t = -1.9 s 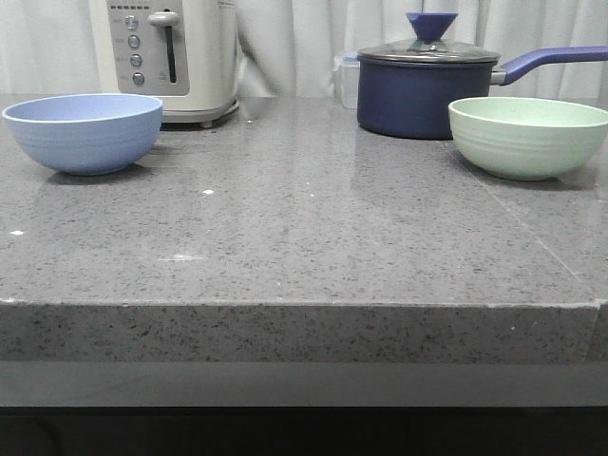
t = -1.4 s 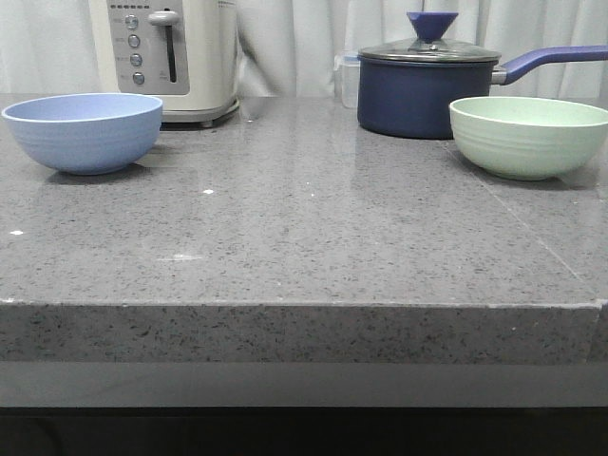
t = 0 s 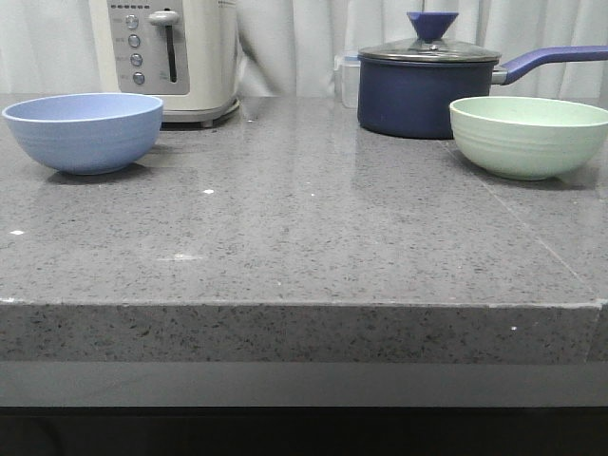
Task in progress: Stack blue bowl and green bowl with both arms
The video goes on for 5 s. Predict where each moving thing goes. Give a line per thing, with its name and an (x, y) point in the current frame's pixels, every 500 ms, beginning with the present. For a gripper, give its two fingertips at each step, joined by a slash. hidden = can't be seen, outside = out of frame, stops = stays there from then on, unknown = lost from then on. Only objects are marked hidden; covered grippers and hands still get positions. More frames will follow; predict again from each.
green bowl: (530, 138) (530, 138) (530, 138) (530, 138) (537, 125) (446, 51) (374, 82) (343, 117) (313, 152) stops
robot's right gripper: outside outside outside (579, 108)/outside (594, 111)/(598, 112) (495, 24)/(499, 25) (369, 86)/(373, 87) (360, 121)/(371, 122) (374, 49)/(404, 54) (494, 81)/(520, 84) (435, 128)/(435, 128)

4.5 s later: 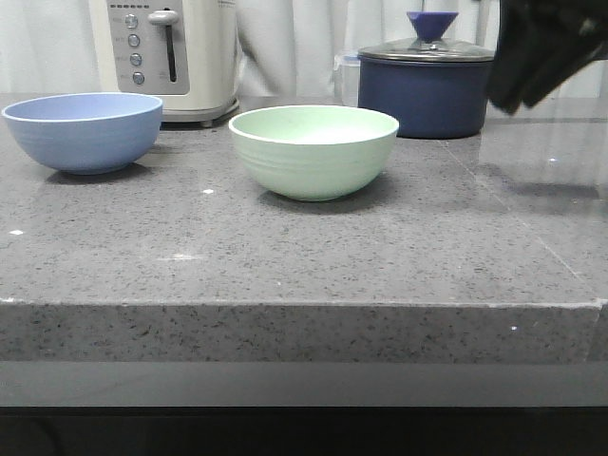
blue bowl: (84, 133) (84, 133) (84, 133) (84, 133) (84, 133) (84, 133) (84, 133) (84, 117) (84, 90) (199, 24) (304, 66)
robot's left gripper: outside outside outside outside outside outside outside/(24, 64) (7, 106)/(37, 105) (17, 84)/(21, 84) outside (249, 31)/(252, 31)
robot's right gripper: (494, 79)/(521, 81) (436, 127)/(436, 128) (417, 139)/(417, 139) stops

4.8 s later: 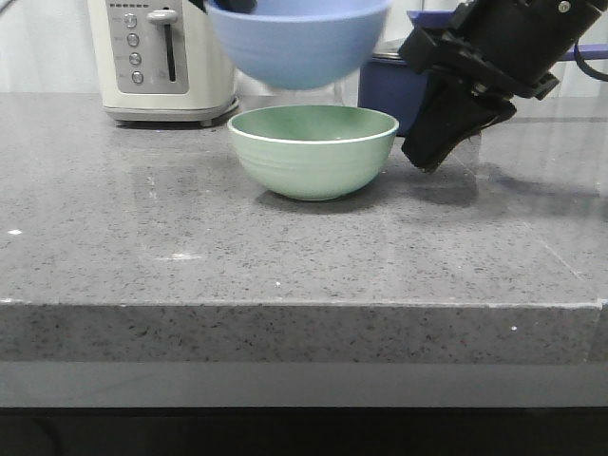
blue bowl: (297, 42) (315, 106) (313, 115) stops
robot's left gripper: outside (253, 67)/(256, 67) (249, 73)/(262, 73) outside outside outside outside outside outside outside outside
robot's right gripper: (416, 135)/(416, 135) (416, 135)/(416, 135) (416, 135)/(416, 135) (416, 135)/(416, 135) (416, 135)/(416, 135) (435, 125)/(435, 125) outside outside outside outside outside

